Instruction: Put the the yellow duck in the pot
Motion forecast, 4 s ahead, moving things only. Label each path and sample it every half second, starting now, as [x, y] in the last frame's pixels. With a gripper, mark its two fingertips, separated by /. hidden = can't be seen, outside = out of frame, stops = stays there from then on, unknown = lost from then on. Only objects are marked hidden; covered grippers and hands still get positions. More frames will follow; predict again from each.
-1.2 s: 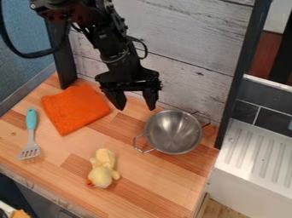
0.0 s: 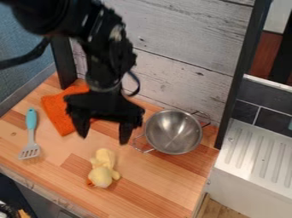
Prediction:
yellow plush duck: [103, 169] [103, 169] [101, 167] [99, 166] [97, 165] [125, 143] [151, 125] [166, 123] [172, 131]
black robot gripper: [84, 137]/[123, 144] [79, 158]/[117, 165] [81, 164]/[112, 170] [83, 169]/[107, 174] [85, 175]/[103, 179] [113, 150]/[131, 155] [139, 132]/[157, 136] [153, 129]/[173, 134] [154, 133]/[182, 140]

